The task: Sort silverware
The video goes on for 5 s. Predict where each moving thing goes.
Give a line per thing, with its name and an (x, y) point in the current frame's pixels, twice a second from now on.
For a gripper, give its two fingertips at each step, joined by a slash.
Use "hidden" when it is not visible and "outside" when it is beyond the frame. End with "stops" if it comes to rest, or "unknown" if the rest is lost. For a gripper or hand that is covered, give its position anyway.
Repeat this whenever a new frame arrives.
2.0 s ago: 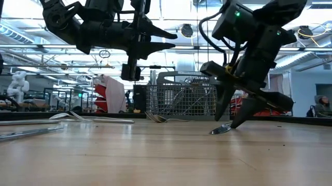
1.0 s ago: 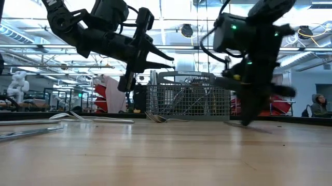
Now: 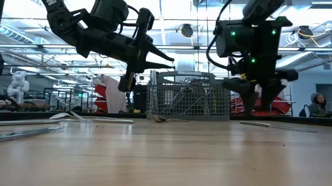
silver table knife: (276, 127) (276, 127) (283, 127) (286, 127) (286, 127) (286, 127) (287, 127) (288, 126) (287, 126) stops
robot's left gripper: (171, 66)/(173, 60) (170, 72)/(172, 66) (168, 77)/(170, 71) (168, 76)/(170, 71) (168, 76)/(170, 71) (167, 78)/(169, 73) (163, 86)/(165, 82) (163, 87)/(165, 82) (163, 85)/(166, 81) (178, 55)/(180, 50) (182, 42)/(183, 36)
robot's right gripper: (250, 114)/(264, 110) (253, 132)/(266, 131) (262, 131)/(263, 131) (255, 115)/(255, 115) (253, 114)/(260, 113) (252, 128)/(269, 129) (258, 133)/(267, 131) (261, 130)/(262, 130) (247, 115)/(247, 115) (279, 97)/(279, 97) (276, 115)/(276, 115)

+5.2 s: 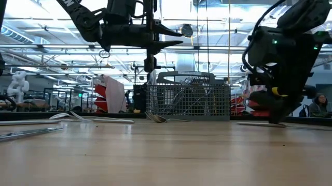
silver table knife: (284, 126) (255, 129) (226, 132) (219, 133) (228, 132) (229, 132) (229, 132) (229, 132) (233, 127) stops
robot's left gripper: (182, 40)/(182, 34) (179, 51)/(180, 45) (174, 54)/(175, 48) (174, 56)/(175, 50) (175, 61)/(176, 56) (164, 80)/(164, 78) (161, 110)/(161, 110) (165, 119)/(165, 119) (163, 135)/(163, 135) stops
robot's right gripper: (271, 128)/(271, 128) (230, 114)/(230, 114) (226, 90)/(226, 90) (212, 120)/(212, 120) (263, 132)/(263, 132) (259, 124)/(259, 124) (260, 120)/(260, 120) (263, 119)/(263, 119) (245, 94)/(245, 94) (268, 88)/(269, 89) (273, 127)/(265, 114)

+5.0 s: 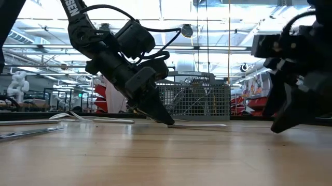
silver table knife: (235, 127) (235, 126) (239, 121) (246, 102) (225, 64) (197, 37) (179, 47) (174, 58) (168, 63) (167, 64) (168, 68)
robot's left gripper: (163, 138)/(163, 138) (163, 138)/(163, 138) (164, 133)/(164, 133) (150, 95)/(150, 94) (145, 76)/(146, 75) (133, 86)/(133, 85) (138, 24)/(138, 23) outside stops
robot's right gripper: (273, 127)/(265, 114) (275, 147)/(273, 139) (276, 139)/(276, 139) (267, 94)/(267, 94) (239, 49)/(239, 49) (204, 26)/(204, 26) (187, 39)/(187, 39) (182, 50)/(182, 50) (174, 53)/(174, 53) stops

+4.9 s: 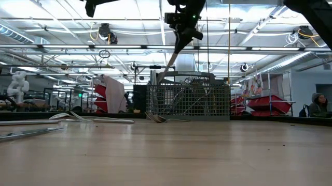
silver table knife: (169, 66) (164, 77) (161, 79) (159, 81) (157, 83) (155, 85) (154, 86) (155, 86) (154, 86) (152, 87) (151, 87)
robot's left gripper: outside outside outside outside outside outside outside outside (120, 1)/outside (121, 2)/(121, 1) (95, 78)/(97, 78)
robot's right gripper: (177, 53)/(177, 53) (174, 65)/(174, 65) (169, 66)/(169, 66) (168, 71)/(168, 71) (165, 70)/(164, 70) (160, 66)/(158, 64) (161, 66)/(159, 64) (160, 65)/(159, 63) (161, 69)/(160, 67) (177, 30)/(176, 28) (222, 1)/(221, 2)

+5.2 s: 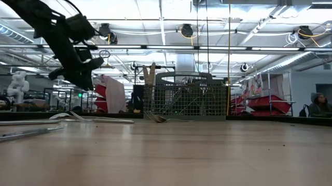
robot's left gripper: (88, 90)/(93, 89) (78, 108)/(86, 108) (92, 114)/(100, 113) (80, 107)/(87, 107) (72, 110)/(78, 111) (67, 117)/(72, 119) (93, 110)/(93, 110) (66, 107)/(66, 107) (62, 119)/(62, 119) (90, 114)/(90, 114) (92, 108)/(96, 108)

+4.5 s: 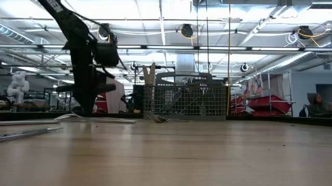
silver spoon: (87, 118) (87, 118) (87, 118) (87, 117) (94, 111) (124, 74) (158, 9) hidden hidden hidden (173, 55)
silver fork: (102, 118) (103, 118) (103, 118) (103, 117) (106, 117) (112, 118) stops
silver table knife: (96, 121) (96, 121) (96, 121) (97, 121) (102, 121) (115, 122) stops
robot's left gripper: (90, 114)/(90, 114) (92, 108)/(96, 108) (79, 109)/(85, 111) (73, 120)/(78, 122) (90, 113)/(91, 113) (125, 79)/(125, 79) outside outside (181, 8)/(181, 8) (181, 30)/(181, 30) (173, 50)/(173, 50)

